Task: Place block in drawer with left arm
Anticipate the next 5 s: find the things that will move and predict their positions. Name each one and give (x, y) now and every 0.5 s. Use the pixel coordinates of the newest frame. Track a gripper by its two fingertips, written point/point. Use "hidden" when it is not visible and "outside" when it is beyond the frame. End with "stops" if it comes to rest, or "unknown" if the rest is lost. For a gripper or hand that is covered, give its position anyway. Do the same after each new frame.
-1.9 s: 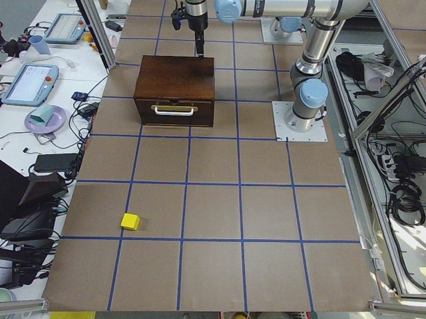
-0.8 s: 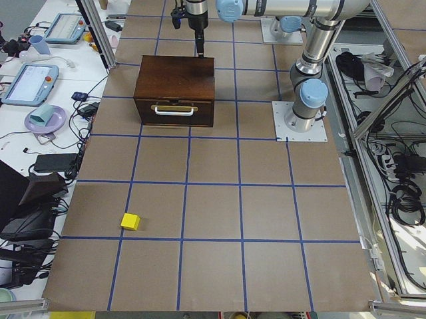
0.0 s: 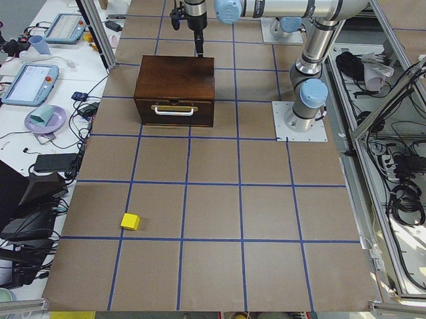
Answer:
robot's left gripper: (201, 58)/(200, 44) (199, 62)/(198, 49) (198, 63)/(197, 50) (197, 62)/(196, 48) (197, 62)/(196, 49) (196, 63)/(195, 49) (191, 74)/(188, 59) (180, 93)/(177, 76) (174, 118)/(173, 99) (170, 129)/(172, 110) (173, 132)/(174, 113)

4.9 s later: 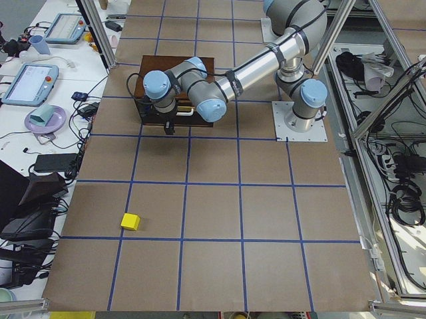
wooden drawer with white handle: (175, 101) (175, 101) (175, 101) (175, 101) (175, 102) (175, 103) (174, 104) (174, 106) (174, 107) (174, 109) (174, 112)
robot's left gripper: (173, 131)/(174, 112) (172, 132)/(173, 113) (172, 130)/(172, 111) (173, 130)/(173, 112) (172, 132)/(173, 113) (171, 133)/(172, 115) (169, 137)/(170, 118) (169, 139)/(170, 121) (168, 141)/(169, 123) (167, 142)/(169, 124) (165, 146)/(168, 128)

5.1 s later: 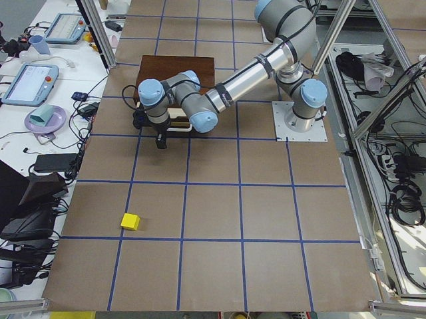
wooden drawer with white handle: (174, 112) (174, 113) (173, 114) (173, 114) (173, 116) (173, 118) (173, 119) stops
robot's left gripper: (165, 147)/(168, 130) (164, 150)/(167, 132) (162, 149)/(166, 132) (162, 150)/(166, 132) (162, 151)/(166, 134) (161, 153)/(166, 136) (160, 156)/(166, 139) (158, 159)/(164, 141) (157, 158)/(163, 140) (156, 158)/(161, 140) (151, 174)/(156, 155)

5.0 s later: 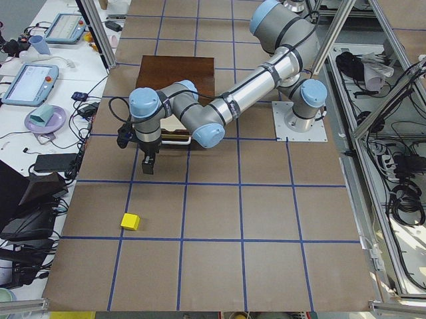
yellow block: (130, 222) (130, 222) (130, 222) (130, 222) (130, 222) (130, 222) (129, 222) (130, 213) (133, 184) (138, 156) (147, 140)
robot's left gripper: (151, 174)/(156, 154) (143, 194)/(149, 174) (136, 212)/(144, 192) (132, 228)/(141, 208) (129, 233)/(138, 212) (128, 235)/(136, 214) (129, 232)/(135, 219) (130, 224)/(136, 212) (134, 201)/(139, 188) (138, 161)/(142, 149) (146, 127)/(148, 115)

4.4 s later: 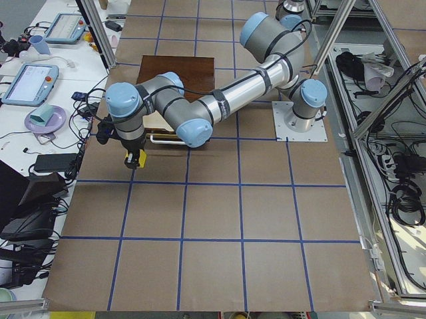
yellow block: (136, 158) (146, 142) (155, 127) (165, 111) (167, 114) (170, 117) stops
robot's left gripper: (137, 166)/(141, 154) (144, 130)/(147, 118) (158, 117)/(159, 105) (167, 117)/(167, 106) (171, 122)/(171, 112) (173, 124)/(173, 114) (175, 124)/(176, 106) (175, 110)/(173, 92) (177, 82)/(175, 66) (189, 63)/(185, 49) (198, 60)/(194, 47)

